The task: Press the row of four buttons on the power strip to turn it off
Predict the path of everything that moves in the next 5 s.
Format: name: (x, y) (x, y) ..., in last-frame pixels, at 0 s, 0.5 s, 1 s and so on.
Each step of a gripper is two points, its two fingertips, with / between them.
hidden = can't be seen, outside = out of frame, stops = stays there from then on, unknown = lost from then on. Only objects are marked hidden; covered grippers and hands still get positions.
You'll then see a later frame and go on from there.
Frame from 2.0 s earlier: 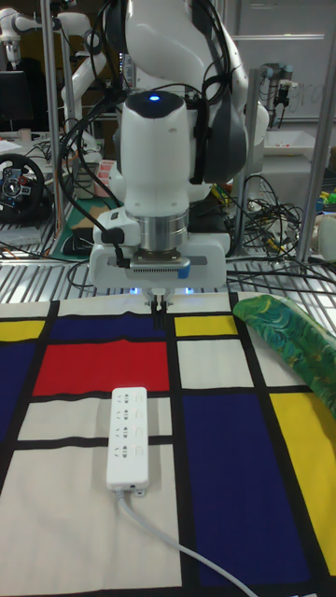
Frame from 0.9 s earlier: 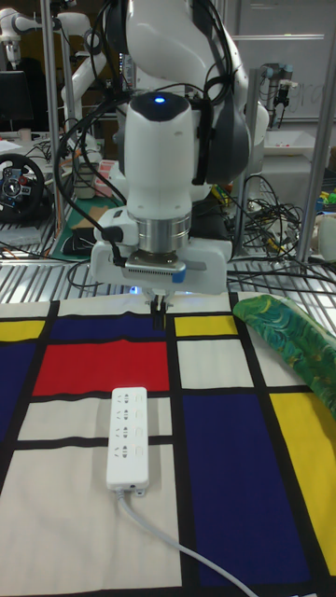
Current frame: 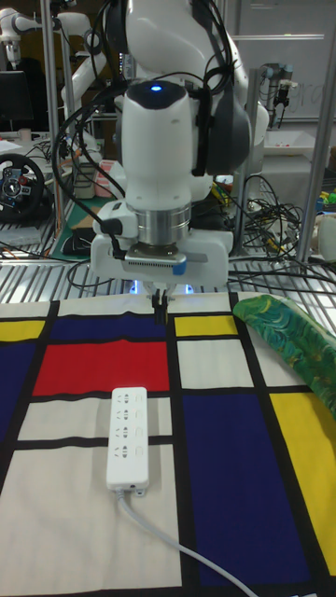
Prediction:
robot gripper: (158, 324)/(164, 324) (158, 324)/(164, 324) (158, 324)/(164, 324) (158, 324)/(164, 324) (158, 324)/(164, 324) (158, 324)/(163, 325) (155, 332)/(161, 333) (152, 345)/(158, 346) (148, 360)/(154, 361) (145, 372)/(151, 373) (144, 381)/(149, 383)

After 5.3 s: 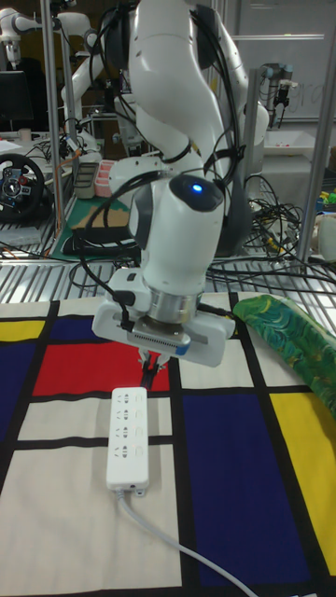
robot gripper: (143, 387)/(149, 389) (141, 397)/(147, 398) (139, 406)/(145, 408) (137, 415)/(143, 417) (136, 422)/(141, 424) (134, 429)/(140, 431) (132, 435)/(138, 436) (132, 438)/(138, 439) (132, 441)/(138, 442) (133, 444)/(138, 445) (133, 445)/(139, 446)

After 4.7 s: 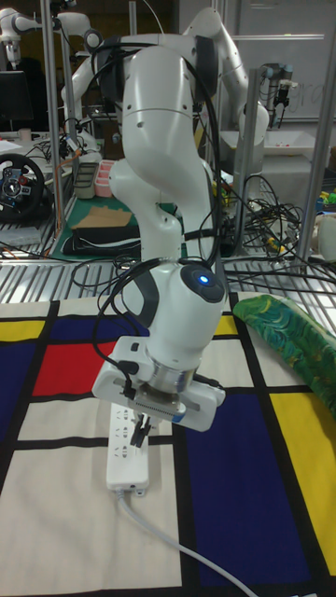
robot gripper: (133, 445)/(139, 446) (133, 445)/(139, 446) (133, 445)/(139, 446) (133, 445)/(139, 446) (133, 446)/(139, 448) (133, 448)/(139, 450) (134, 450)/(140, 452) (134, 451)/(140, 453) (133, 452)/(139, 453) (134, 454)/(140, 456) (134, 456)/(140, 457)

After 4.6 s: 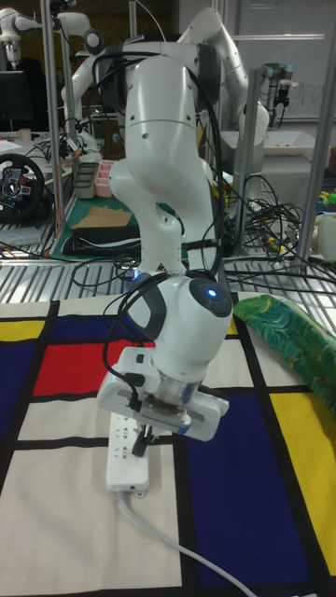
robot gripper: (134, 454)/(140, 456) (134, 456)/(140, 458) (134, 458)/(140, 459) (134, 458)/(140, 460) (134, 458)/(140, 460) (134, 458)/(140, 460) (133, 452)/(139, 454) (132, 444)/(138, 446) (132, 438)/(138, 440) (133, 442)/(139, 444) (134, 447)/(140, 448)

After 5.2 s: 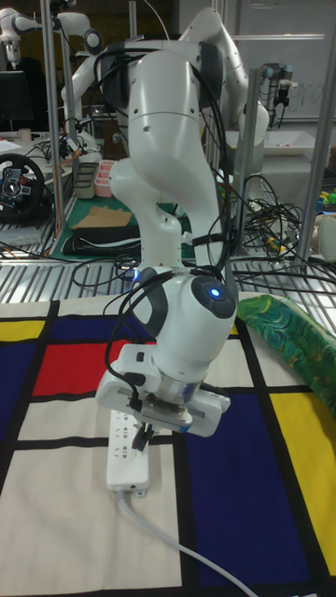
robot gripper: (134, 449)/(140, 450) (134, 450)/(140, 452) (133, 451)/(139, 453) (133, 452)/(139, 455) (133, 453)/(139, 455) (133, 451)/(139, 453) (133, 443)/(138, 445) (132, 437)/(138, 439) (133, 434)/(138, 436) (133, 430)/(139, 432) (133, 430)/(139, 432)

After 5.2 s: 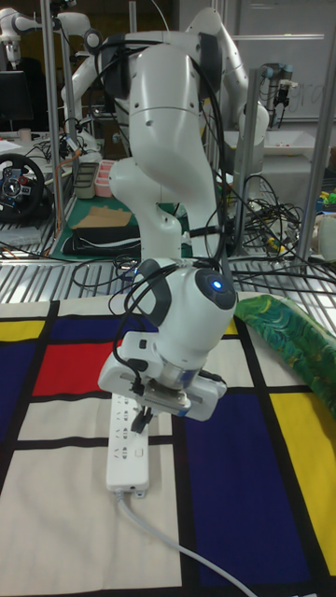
robot gripper: (133, 431)/(139, 433) (133, 433)/(139, 435) (133, 434)/(139, 436) (133, 432)/(139, 434) (133, 430)/(139, 432) (133, 428)/(139, 430) (132, 419)/(138, 421) (133, 418)/(139, 420) (133, 416)/(139, 418) (134, 414)/(140, 416) (134, 413)/(140, 415)

